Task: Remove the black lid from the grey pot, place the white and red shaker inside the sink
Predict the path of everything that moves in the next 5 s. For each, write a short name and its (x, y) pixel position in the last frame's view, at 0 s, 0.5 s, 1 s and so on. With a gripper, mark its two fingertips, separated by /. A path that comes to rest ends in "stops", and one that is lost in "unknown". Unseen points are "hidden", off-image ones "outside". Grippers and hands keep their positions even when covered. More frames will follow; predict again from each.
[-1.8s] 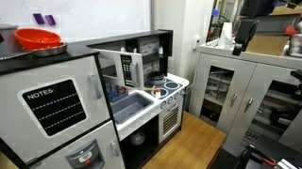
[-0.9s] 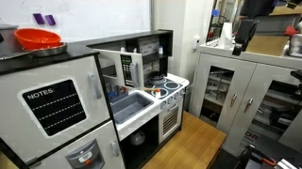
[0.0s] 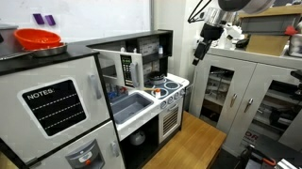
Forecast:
gripper: (200, 59)/(195, 64) (179, 58)/(172, 63) (177, 59)/(170, 63) (179, 60)/(172, 63) (172, 61)/(166, 64) (167, 64)/(160, 66) (165, 65)/(158, 67) (166, 66)/(158, 68) (168, 73)/(161, 77) (165, 71)/(158, 76) (164, 64)/(156, 68)

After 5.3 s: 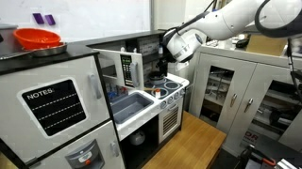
grey pot: (157, 79) (157, 79) (157, 79) (157, 79) (157, 80) (159, 81) (164, 86) (166, 86) (163, 85) stops
black lid: (156, 76) (156, 76) (156, 76) (157, 76) (157, 77) (158, 78) (164, 82) (165, 83) (163, 81) stops
gripper: (164, 64)/(157, 67) (159, 66)/(152, 70) (157, 72)/(150, 75) (157, 72)/(150, 75) (155, 73)/(147, 76) (160, 76)/(152, 79) (165, 78)/(156, 81) (168, 77)/(159, 80) (165, 76)/(156, 78) (165, 75)/(156, 77) (166, 75)/(157, 75)

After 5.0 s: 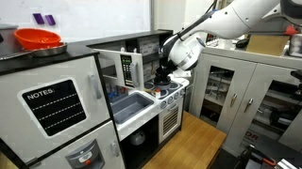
gripper: (166, 75)/(157, 75) (172, 73)/(163, 72) (176, 69)/(167, 67) (178, 69)/(169, 65) (180, 69)/(170, 66) (188, 62)/(179, 64) (180, 60)/(172, 63) (173, 61)/(165, 64) (170, 61)/(161, 65) (169, 64)/(161, 68) (168, 70)/(160, 73)

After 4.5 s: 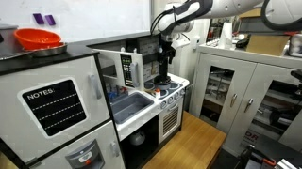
black lid: (162, 80) (162, 80) (162, 80) (162, 80) (161, 81) (165, 79) (169, 77) (173, 75) (176, 76) (180, 77) (179, 78)
gripper: (169, 63)/(161, 67) (168, 70)/(160, 73) (166, 73)/(158, 76) (166, 75)/(158, 78) (163, 77)/(159, 78) (163, 77)/(160, 78) (164, 74)/(161, 75) (176, 74)/(173, 74) (183, 77)/(179, 78) stops

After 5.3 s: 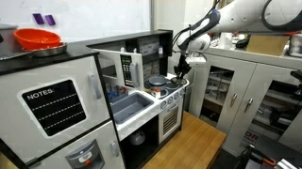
gripper: (181, 79)/(178, 79) (178, 80)/(175, 81) (177, 77)/(172, 79) (177, 74)/(168, 76) (172, 76)/(163, 78) (163, 81)/(154, 84) (160, 86)/(151, 90) (161, 89)/(152, 92) (163, 90)/(153, 94) (162, 92)/(155, 95) (160, 93)/(157, 94)

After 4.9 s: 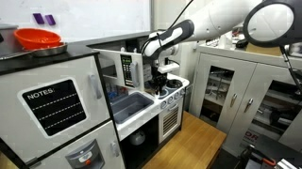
white and red shaker: (157, 93) (161, 89) (165, 85) (168, 79) (171, 69) (172, 59) (169, 51) (166, 50) (164, 50) (166, 48) (160, 59)
gripper: (161, 93)/(157, 94) (161, 92)/(157, 94) (165, 87)/(161, 88) (174, 79)/(170, 80) (179, 72)/(175, 73) (176, 60)/(173, 62) (175, 48)/(172, 49) (170, 50)/(167, 51) (167, 48)/(164, 49) (170, 47)/(166, 47) (166, 57)/(162, 57)

